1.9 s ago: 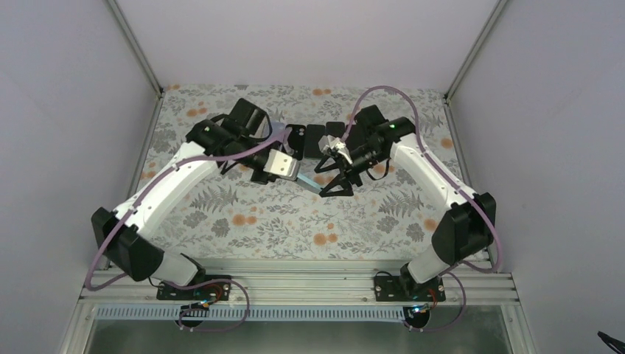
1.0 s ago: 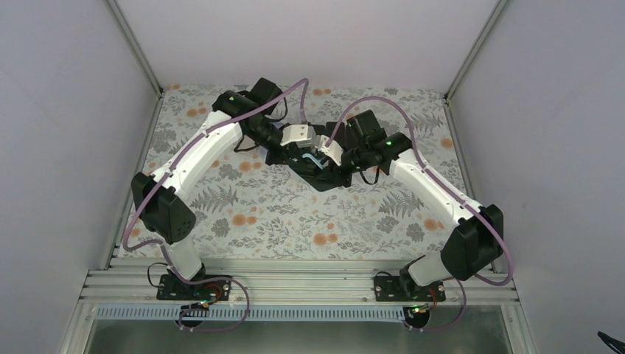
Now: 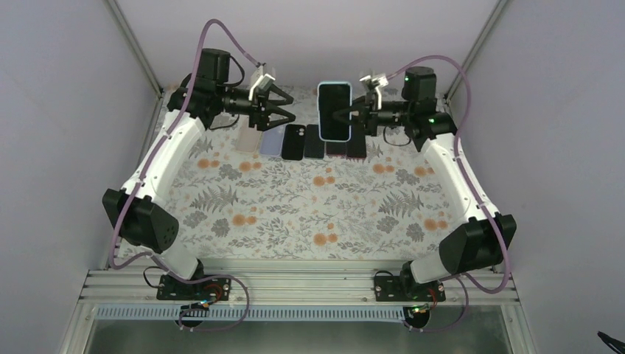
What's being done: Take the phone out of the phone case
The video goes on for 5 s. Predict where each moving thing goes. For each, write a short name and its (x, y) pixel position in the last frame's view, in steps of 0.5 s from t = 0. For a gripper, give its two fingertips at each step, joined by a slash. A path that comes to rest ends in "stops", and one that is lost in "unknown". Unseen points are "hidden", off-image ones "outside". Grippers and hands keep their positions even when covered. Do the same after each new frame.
robot's left gripper: (292, 101)/(294, 118) (319, 124)/(319, 137) (320, 125)/(320, 134) (320, 124)/(321, 132) (317, 124)/(318, 132) (309, 126)/(310, 133) (320, 139)/(317, 149) (320, 136)/(318, 144) (321, 132)/(319, 140) (321, 130)/(320, 138) (321, 129)/(321, 134)

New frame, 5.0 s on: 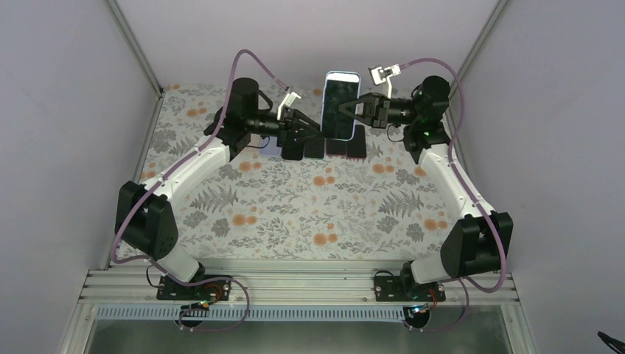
black smartphone: (340, 106) (331, 108) (329, 110) (330, 114) (330, 120) (328, 123) (322, 125) (311, 122) (303, 112) (299, 116) (299, 115)
light blue phone case: (340, 106) (331, 108) (329, 110) (330, 114) (330, 120) (328, 123) (322, 125) (311, 123) (303, 113) (299, 117) (299, 116)
robot's left gripper: (321, 129)/(321, 134) (318, 125)/(317, 130) (319, 125)/(318, 127) (320, 126)/(320, 128) (319, 131)/(319, 132) (320, 128)/(320, 131) (319, 132)/(319, 132) (302, 127)/(303, 127) (297, 119)/(298, 117) stops
robot's right gripper: (338, 109)/(338, 108) (329, 112)/(328, 111) (326, 116)/(325, 115) (329, 115)/(328, 113) (338, 104)/(337, 103) (336, 107)/(335, 107) (330, 113)/(329, 113) (335, 97)/(337, 96) (316, 108)/(334, 91) (304, 130)/(320, 110) (301, 134)/(315, 116)

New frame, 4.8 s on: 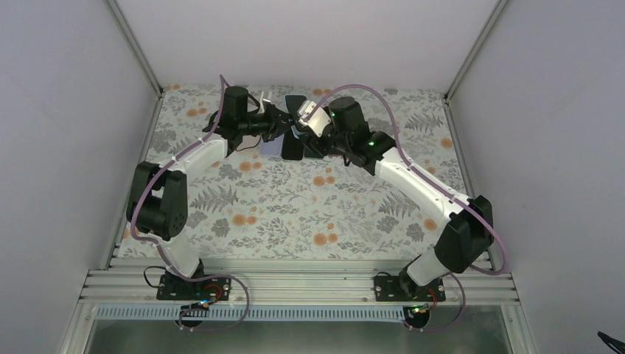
black smartphone: (299, 115) (300, 115) (300, 116) (303, 116) (303, 117) (303, 114) (325, 76) (345, 75) (347, 79) (347, 83) (348, 87)
light blue phone case: (299, 116) (299, 116) (298, 117) (298, 118) (297, 119) (295, 121) (298, 129) (288, 120) (267, 120) (245, 122) (224, 125)
robot's left gripper: (297, 122)/(298, 120) (297, 122)/(298, 120) (296, 122)/(297, 120) (299, 121)/(299, 119) (298, 124)/(299, 122) (297, 126)/(298, 125) (294, 137)/(296, 135) (284, 126)/(286, 125) (249, 121)/(251, 122) (214, 123)/(215, 123) (219, 130)/(220, 130)
robot's right gripper: (300, 136)/(314, 116) (300, 133)/(312, 115) (303, 126)/(311, 112) (304, 118)/(306, 114) (304, 118)/(305, 117) (308, 113)/(309, 111) (331, 76)/(332, 75) (350, 77)/(352, 76) (350, 84)/(351, 83) (351, 85)/(352, 84) (353, 89)/(354, 88)

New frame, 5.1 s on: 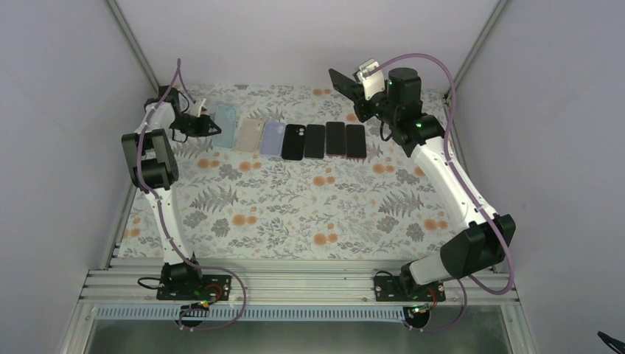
black smartphone: (348, 87) (348, 87) (348, 88) (349, 88) (348, 87) (342, 80) (324, 94) (306, 109) (291, 121) (291, 118) (285, 110)
robot's left gripper: (219, 131)/(221, 131) (225, 137)/(227, 136) (225, 140)/(227, 139) (224, 141)/(231, 139) (208, 135)/(228, 132) (209, 88)/(231, 89) (234, 83)/(242, 81) (267, 102)/(268, 95) (284, 111)/(285, 105) (290, 116)/(290, 115) (283, 99)/(283, 99)
robot's right gripper: (353, 89)/(354, 88) (353, 88)/(355, 88) (353, 90)/(355, 89) (354, 90)/(355, 89) (354, 90)/(355, 89) (348, 85)/(350, 84) (316, 95)/(317, 93) (296, 119)/(296, 118) (289, 130)/(289, 128) (289, 138)/(290, 132) (282, 150)/(290, 124)

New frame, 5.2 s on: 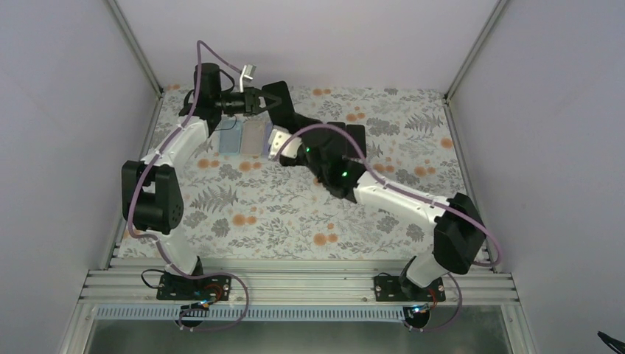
black smartphone: (281, 106) (281, 109) (288, 113) (296, 117) (304, 116) (336, 116) (377, 135) (384, 138) (380, 139) stops
robot's left gripper: (280, 101)/(281, 101) (279, 100)/(280, 101) (287, 104)/(288, 105) (297, 108)/(297, 109) (297, 101)/(299, 112) (293, 95)/(300, 109) stops
robot's right gripper: (283, 143)/(296, 114) (297, 128)/(313, 103) (305, 124)/(312, 110) (303, 122)/(305, 117) (306, 120)/(307, 120) (347, 112)/(348, 112) (385, 134)/(386, 134) (389, 139)/(390, 139) (385, 139)/(386, 139) stops

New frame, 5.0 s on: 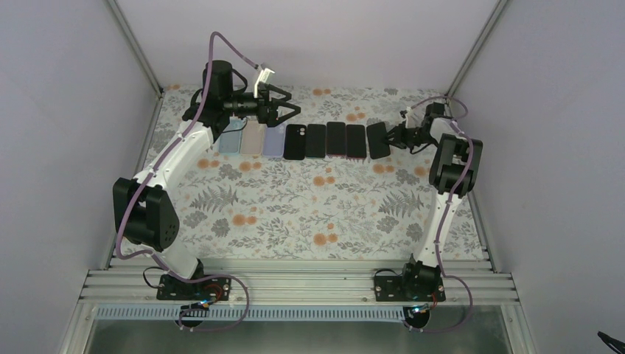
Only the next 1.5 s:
robot's left gripper: (291, 97)/(300, 110) (290, 97)/(300, 110) (265, 79)/(281, 89) (211, 77)/(234, 82)
robot's right gripper: (382, 139)/(385, 140) (380, 140)/(388, 145) (387, 122)/(403, 125) (409, 102)/(427, 100)

